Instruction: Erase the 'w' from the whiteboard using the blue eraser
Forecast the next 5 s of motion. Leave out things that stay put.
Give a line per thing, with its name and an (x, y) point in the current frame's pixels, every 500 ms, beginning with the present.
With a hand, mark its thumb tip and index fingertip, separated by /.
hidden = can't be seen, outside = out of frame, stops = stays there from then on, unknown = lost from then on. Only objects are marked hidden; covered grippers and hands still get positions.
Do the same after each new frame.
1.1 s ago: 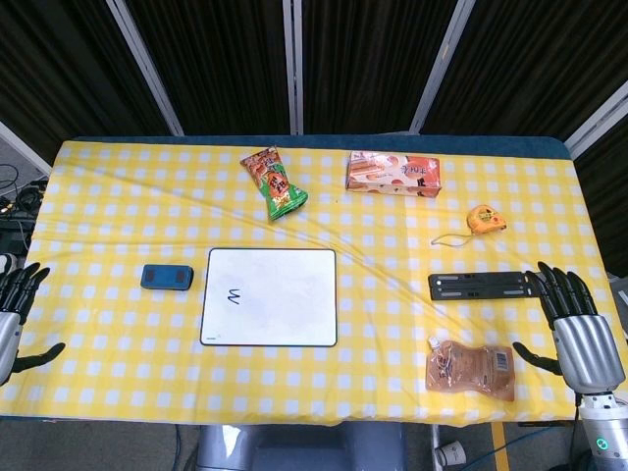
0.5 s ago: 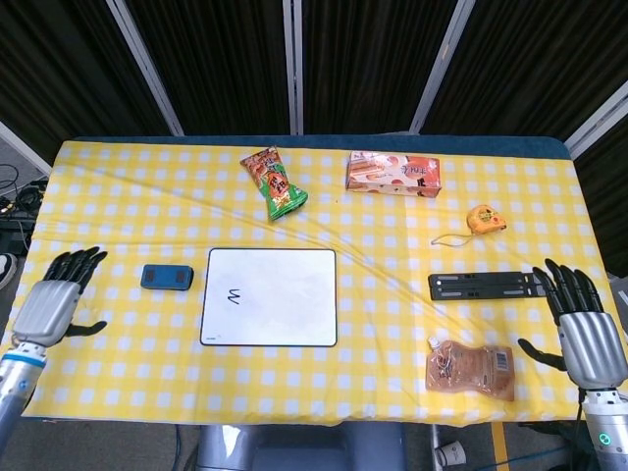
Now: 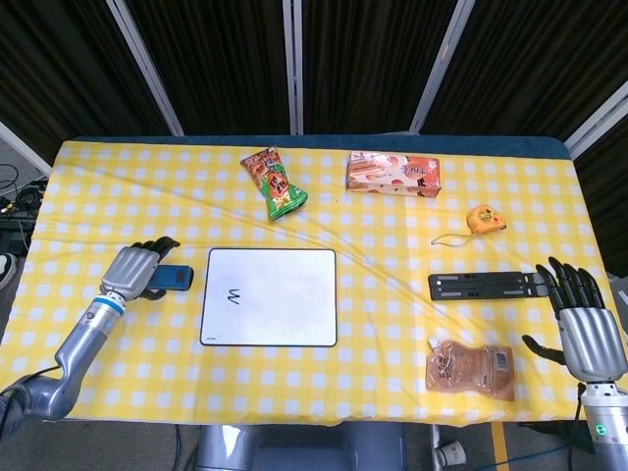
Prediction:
blue eraser: (167, 277) (167, 277) (168, 278) (192, 278) (241, 279) (253, 295) (251, 306) (245, 296) (252, 307) (237, 291) (242, 302)
left robot hand: (164, 292)/(180, 243) (164, 291)/(177, 253) (169, 292)/(176, 262) (193, 292)/(200, 263) (239, 293)/(250, 265) (250, 309)/(263, 282) (247, 321)/(261, 293) (242, 310)/(255, 284) (249, 320)/(262, 294) (235, 306)/(246, 278) (239, 316)/(251, 288)

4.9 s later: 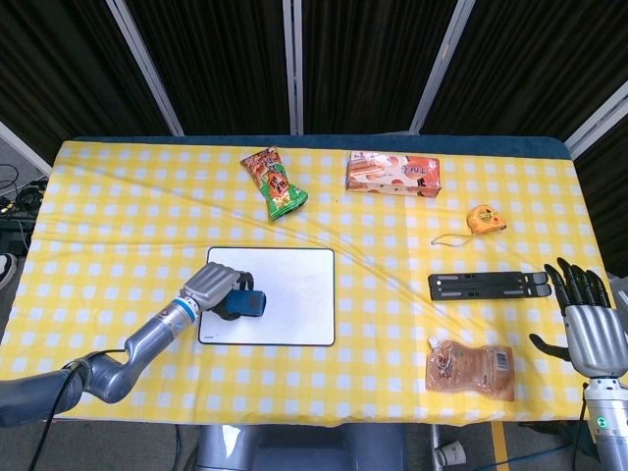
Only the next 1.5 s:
blue eraser: (240, 302) (230, 298) (169, 283) (164, 290)
left robot hand: (238, 316)/(250, 288) (227, 312)/(239, 284) (167, 296)/(178, 260) (158, 295)/(174, 234)

